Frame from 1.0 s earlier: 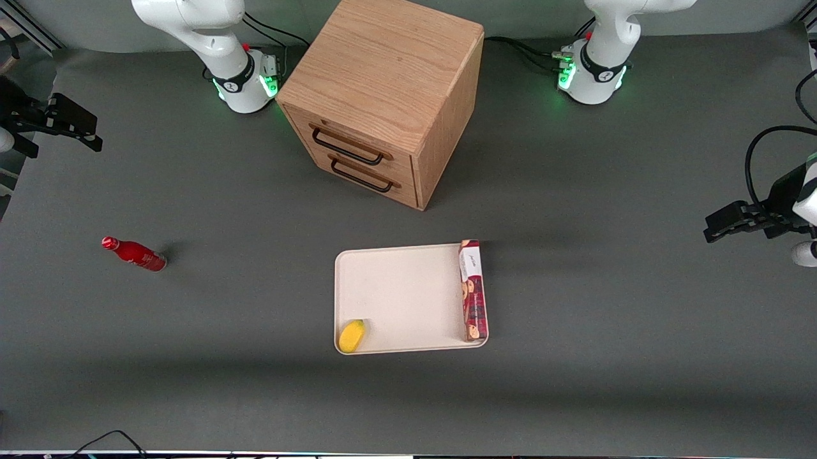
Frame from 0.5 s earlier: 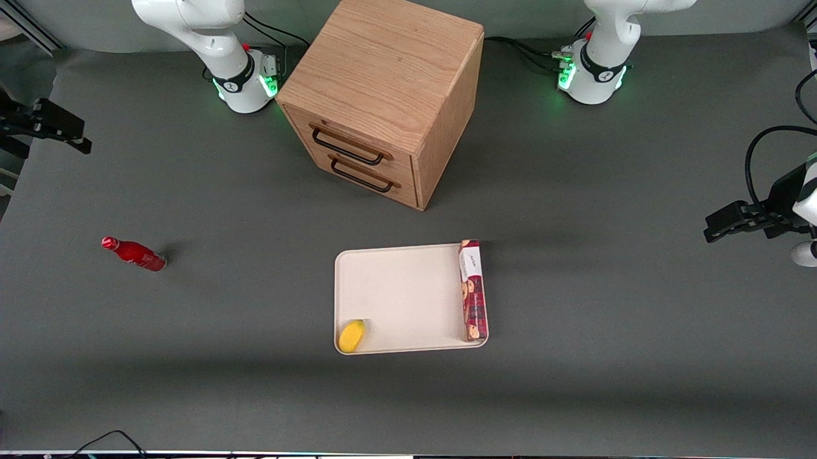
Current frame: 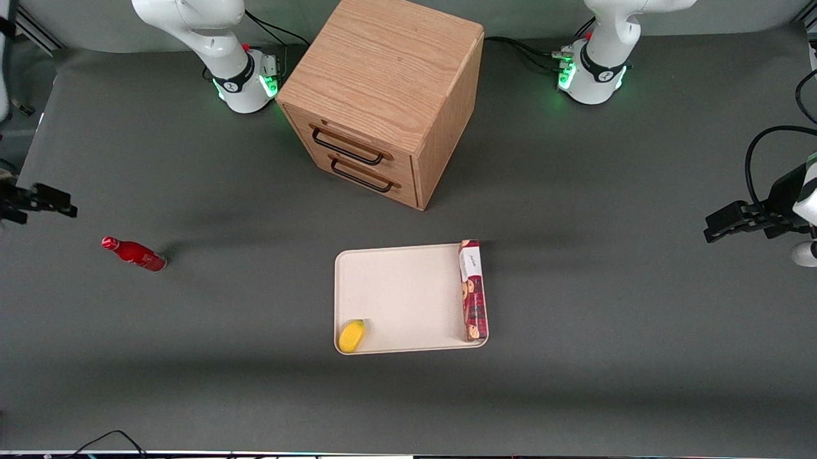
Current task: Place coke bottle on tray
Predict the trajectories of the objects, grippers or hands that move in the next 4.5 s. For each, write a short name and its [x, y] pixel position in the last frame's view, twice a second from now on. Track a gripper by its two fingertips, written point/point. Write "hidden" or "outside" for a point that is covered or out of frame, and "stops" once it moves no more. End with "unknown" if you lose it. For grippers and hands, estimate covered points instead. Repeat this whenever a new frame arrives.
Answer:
red coke bottle: [135, 254] [135, 254] [135, 254] [129, 252] [131, 235] [138, 211] [279, 219] [338, 263] [352, 269] [352, 269]
gripper: [28, 218]/[74, 213] [88, 246]/[127, 241] [107, 249]/[132, 245] [109, 246]/[122, 244] [51, 230]/[67, 226] [79, 197]/[97, 192] [258, 207]/[274, 209] [318, 250]/[331, 255] [339, 258]/[353, 264] [288, 234]/[331, 246]

